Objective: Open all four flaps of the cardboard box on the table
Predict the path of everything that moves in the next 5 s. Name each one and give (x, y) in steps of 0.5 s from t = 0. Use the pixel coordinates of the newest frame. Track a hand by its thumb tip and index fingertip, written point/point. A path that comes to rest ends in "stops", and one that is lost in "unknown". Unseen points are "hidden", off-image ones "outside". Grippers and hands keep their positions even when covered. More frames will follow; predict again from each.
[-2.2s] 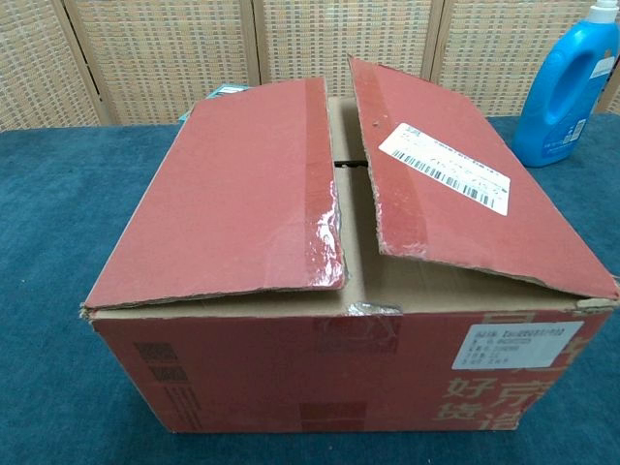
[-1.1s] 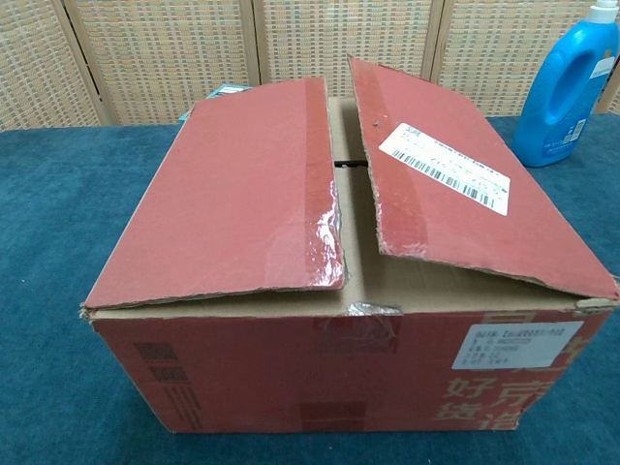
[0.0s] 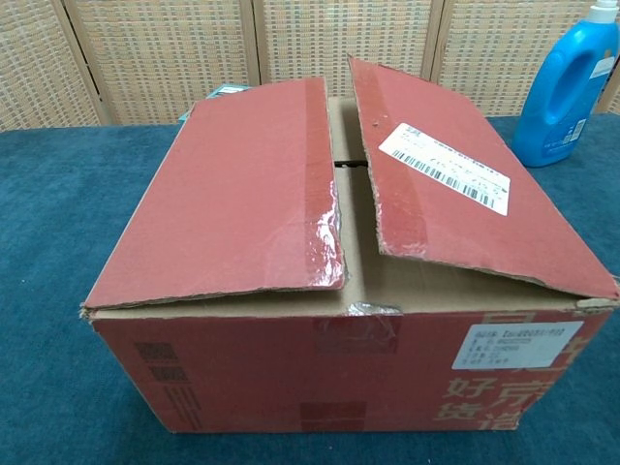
right robot hand: outside outside (472, 0)/(370, 53) (442, 17)/(351, 72) (404, 41)/(325, 96) (383, 60)/(311, 116) (390, 65)/(328, 124) (400, 43)/(338, 107) (438, 0)/(370, 58) outside outside

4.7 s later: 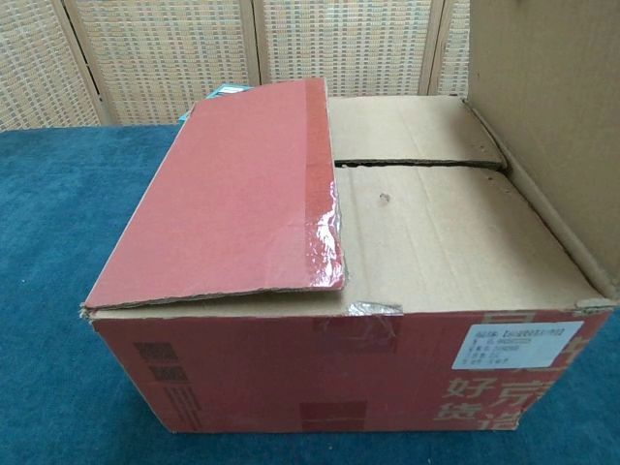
left robot hand: outside outside outside (0, 34)/(90, 38) (71, 30)/(181, 45) (215, 45)/(327, 82) (315, 78)/(389, 143) (320, 102)/(367, 176) (308, 94)/(341, 174) (276, 35)/(315, 127) (197, 0)/(253, 57)

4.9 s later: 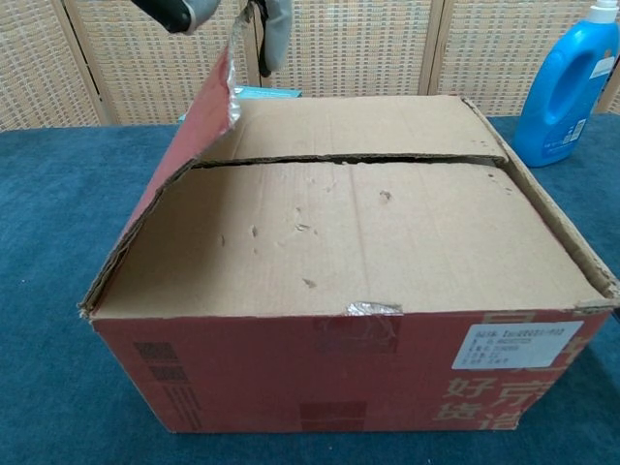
left robot hand: (221, 0)/(272, 68) (102, 0)/(176, 12) (0, 0)/(56, 3) (22, 43)/(92, 13) (80, 86)/(157, 13) (174, 124)/(241, 28) (227, 152)/(282, 57) (241, 167)/(290, 73) (241, 156)/(283, 56) (231, 98)/(270, 12) (221, 25)/(258, 0)

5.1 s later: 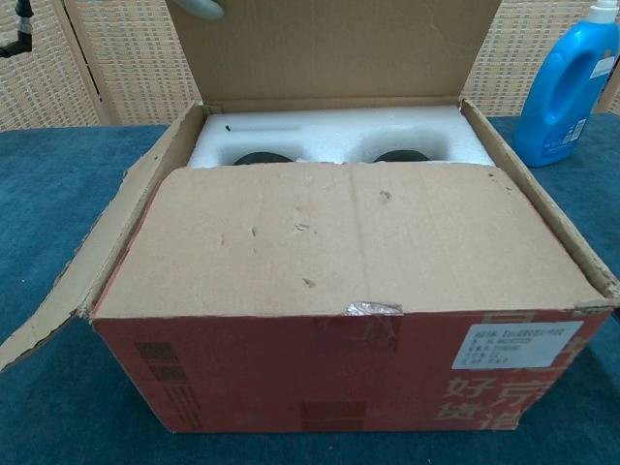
left robot hand: (221, 14)/(257, 0) (219, 6)/(254, 0) (228, 1)/(242, 0) (202, 19)/(212, 56) (207, 72)/(219, 113) (233, 117)/(243, 156) (243, 152)/(250, 180) (239, 91)/(253, 128) (230, 15)/(251, 60) outside (111, 0)/(160, 46)

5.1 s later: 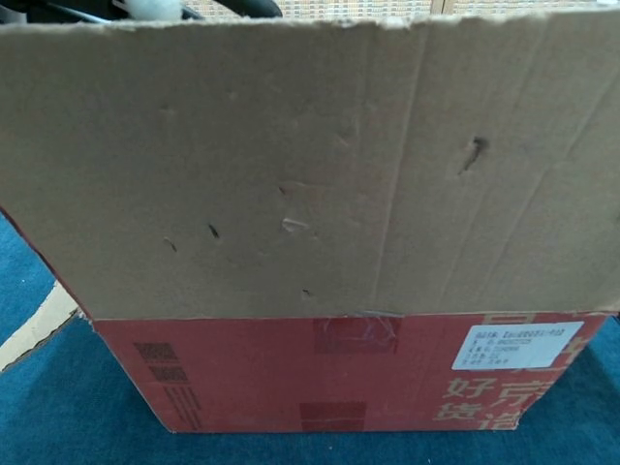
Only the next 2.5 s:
left robot hand: (111, 0)/(160, 46) (0, 48)/(112, 147) (0, 87)/(143, 155) (23, 74)/(141, 66) (17, 9)/(97, 0) outside

